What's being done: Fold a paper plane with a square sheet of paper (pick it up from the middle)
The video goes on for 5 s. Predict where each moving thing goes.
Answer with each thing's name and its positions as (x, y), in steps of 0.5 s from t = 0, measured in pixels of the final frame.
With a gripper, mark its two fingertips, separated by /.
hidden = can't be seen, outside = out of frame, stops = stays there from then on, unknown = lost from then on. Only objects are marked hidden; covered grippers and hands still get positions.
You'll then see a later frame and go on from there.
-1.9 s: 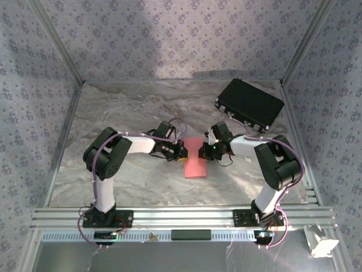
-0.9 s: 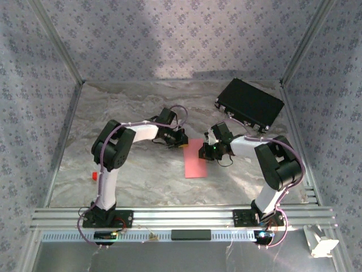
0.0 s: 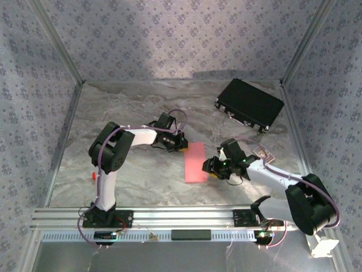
robot's left gripper: (188, 149)/(188, 149) (188, 149)/(188, 149) (188, 149)/(188, 149) (188, 149)/(188, 149) (189, 148)/(189, 148) (189, 148)/(189, 148) (189, 148)/(189, 148) (189, 149)/(189, 149) (189, 149)/(190, 148) (183, 136)/(191, 134) (180, 148)/(188, 149)
robot's right gripper: (203, 169)/(209, 173) (204, 176)/(210, 180) (202, 174)/(206, 176) (199, 169)/(205, 173) (200, 162)/(204, 166) (201, 164)/(204, 167) (202, 165)/(204, 167) (202, 165)/(204, 167) (202, 165)/(203, 165) (199, 161)/(199, 162) (198, 158)/(199, 159)

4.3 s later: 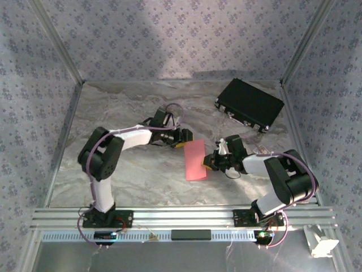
robot's left gripper: (186, 144)/(193, 140) (178, 144)/(186, 144) (187, 152)/(194, 157) (190, 167)/(196, 177) (190, 168)/(196, 180) (195, 165)/(200, 176) (196, 167)/(199, 174) (197, 167)/(198, 170) (193, 167)/(193, 167) (198, 166)/(198, 166) (199, 164)/(199, 164)
robot's right gripper: (202, 163)/(202, 163) (197, 159)/(198, 160) (198, 157)/(199, 158) (198, 157)/(198, 157) (198, 158)/(199, 158) (198, 157)/(199, 158) (199, 157)/(199, 157) (199, 157)/(199, 157) (204, 153)/(206, 155) (216, 156)/(219, 157) (211, 163)/(212, 164)

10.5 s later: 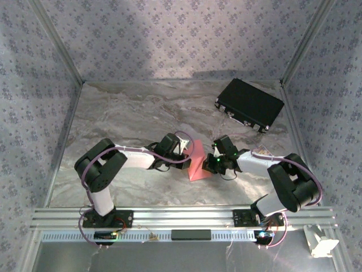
robot's right gripper: (203, 168)/(204, 168) (203, 168)/(204, 168) (204, 168)/(204, 168) (204, 168)/(204, 168) (204, 167)/(204, 168) (204, 167)/(204, 168) (204, 167)/(204, 168) (204, 167)/(204, 168) (204, 167)/(204, 168) (203, 160)/(203, 160) (195, 160)/(195, 160)

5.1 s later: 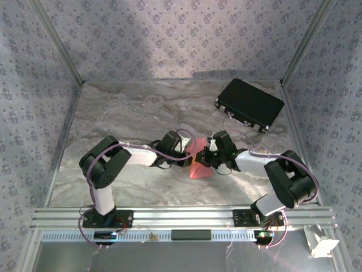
robot's right gripper: (195, 160)/(195, 160) (197, 164)/(197, 164) (202, 157)/(202, 157) (205, 157)/(205, 157) (208, 156)/(208, 156) (201, 155)/(201, 155) (205, 161)/(205, 161) (199, 161)/(199, 161) stops

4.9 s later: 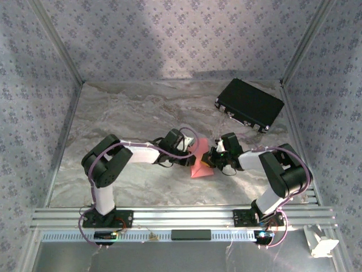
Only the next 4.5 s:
robot's left gripper: (193, 161)/(195, 161) (192, 155)/(194, 156) (203, 170)/(204, 170) (201, 172)/(202, 172) (199, 173)/(201, 173) (200, 167)/(201, 167) (198, 169)/(199, 170) (195, 173)/(196, 173) (196, 172)/(197, 172) (194, 175)/(195, 175)

